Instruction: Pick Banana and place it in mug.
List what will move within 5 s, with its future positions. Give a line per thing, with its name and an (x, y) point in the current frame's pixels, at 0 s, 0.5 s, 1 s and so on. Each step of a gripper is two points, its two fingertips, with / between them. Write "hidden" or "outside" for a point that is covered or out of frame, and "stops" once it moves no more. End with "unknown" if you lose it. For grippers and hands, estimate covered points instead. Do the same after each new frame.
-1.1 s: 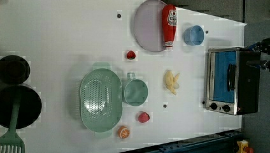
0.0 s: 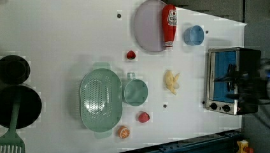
black robot gripper: (214, 80)/(227, 96) (187, 91)/(199, 102) (182, 77)/(194, 83) (172, 79)/(183, 84) (170, 81)/(177, 84) (176, 81)/(179, 83) (198, 79)/(200, 81) (223, 85)/(226, 88) (192, 90)/(196, 93) (159, 95)/(163, 97) (145, 94)/(152, 98)

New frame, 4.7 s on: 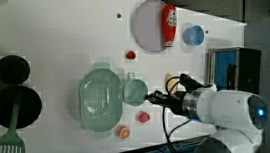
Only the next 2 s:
black robot gripper: (145, 97)/(149, 99) (146, 92)/(155, 98) (148, 86)/(162, 96) (178, 77)/(192, 92) (221, 66)/(231, 87)

